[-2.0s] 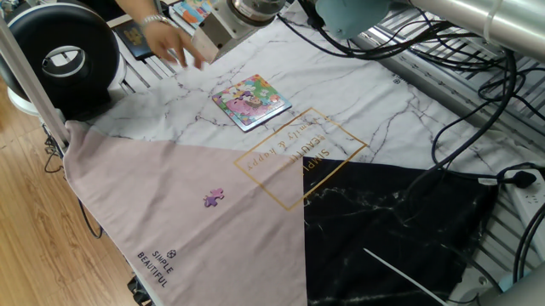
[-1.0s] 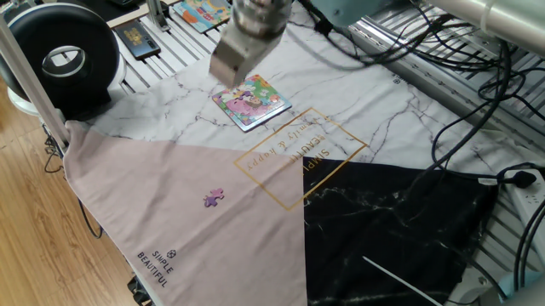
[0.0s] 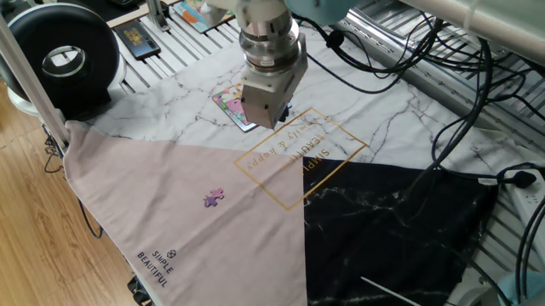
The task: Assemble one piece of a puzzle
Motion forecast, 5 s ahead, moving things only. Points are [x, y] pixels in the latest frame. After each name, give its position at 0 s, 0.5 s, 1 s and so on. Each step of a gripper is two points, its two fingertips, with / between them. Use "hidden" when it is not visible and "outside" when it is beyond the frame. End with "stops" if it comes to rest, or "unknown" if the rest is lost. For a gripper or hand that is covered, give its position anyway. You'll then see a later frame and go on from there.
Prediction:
gripper: [285, 115]/[286, 113] [277, 123]/[279, 121] [244, 136]/[257, 122] [217, 155]/[234, 142] [204, 164]/[222, 152] [211, 168]/[228, 154] [205, 176]/[227, 153] [197, 177]/[221, 156] [187, 185]/[205, 172] [196, 185]/[213, 172] [200, 187]/[217, 174]

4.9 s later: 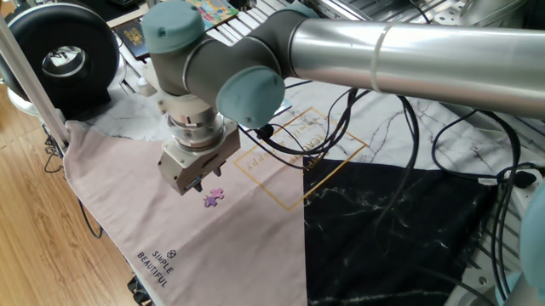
gripper: [201, 186]/[218, 173] [197, 192]/[215, 179] [207, 191]/[223, 176] [201, 194]/[221, 176] [208, 199]/[224, 186] [205, 205]/[222, 193] [200, 207]/[225, 188] [207, 202]/[223, 190] [201, 205]/[226, 186] [204, 203]/[224, 187] [206, 201]/[222, 188]

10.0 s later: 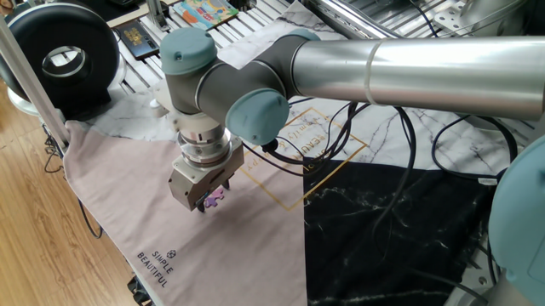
pink and purple puzzle piece: [214, 197] [214, 197] [214, 197] [214, 197] [214, 197] [214, 197] [214, 197] [214, 196] [215, 193] [219, 181] [224, 164]
gripper: [203, 206]/[226, 186] [203, 206]/[226, 186] [207, 202]/[222, 189] [202, 206]/[225, 186] [203, 207]/[226, 187] [207, 204]/[223, 190] [207, 203]/[223, 190] [208, 203]/[223, 189] [207, 199]/[222, 186] [210, 189]/[225, 175] [217, 169]/[231, 156]

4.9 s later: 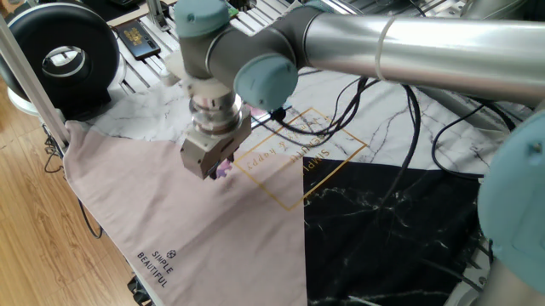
pink and purple puzzle piece: [223, 168] [227, 145] [224, 131] [220, 121] [219, 124] [219, 129] stops
gripper: [216, 173]/[230, 160] [221, 149]/[234, 136] [217, 137]/[231, 125] [215, 127]/[228, 114] [214, 123]/[226, 109] [213, 124]/[225, 110] [207, 135]/[219, 121] [200, 156]/[210, 140] [198, 166]/[208, 149] [199, 169]/[208, 151] [195, 181]/[206, 164]

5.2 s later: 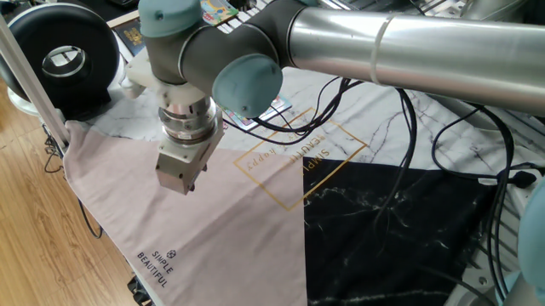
gripper: [192, 185]/[203, 168] [202, 168]/[211, 152] [199, 139]/[207, 124] [202, 122]/[210, 108] [211, 126]/[218, 113] [211, 127]/[218, 113] [214, 127]/[219, 105] [219, 120]/[213, 107] [222, 129]/[204, 114] [230, 125]/[216, 117] [228, 127]/[213, 118]

